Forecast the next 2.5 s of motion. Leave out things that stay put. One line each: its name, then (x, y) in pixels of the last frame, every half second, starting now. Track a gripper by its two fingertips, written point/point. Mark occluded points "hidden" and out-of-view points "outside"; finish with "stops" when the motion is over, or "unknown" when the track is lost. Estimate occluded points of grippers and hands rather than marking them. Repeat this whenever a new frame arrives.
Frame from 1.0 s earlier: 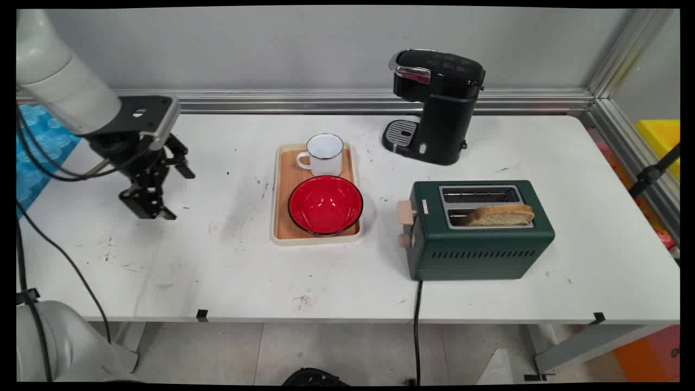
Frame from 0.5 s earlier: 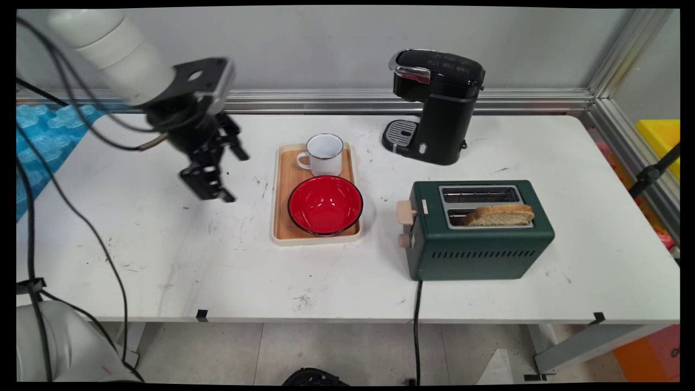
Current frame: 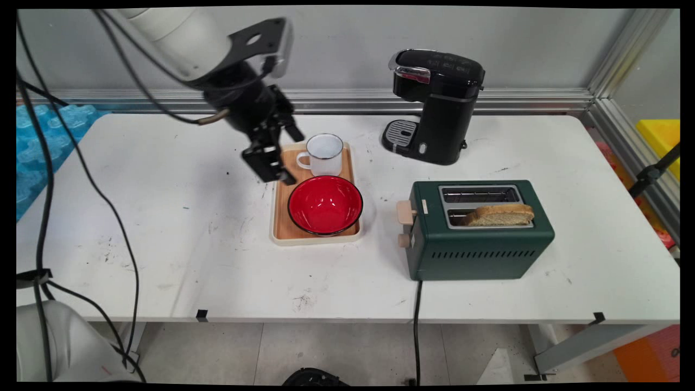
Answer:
black robot gripper: (301, 139)/(293, 182) (346, 154)/(343, 175) (381, 172)/(378, 176) (401, 188)/(398, 192) (409, 203)/(405, 208) (412, 213)/(408, 217)

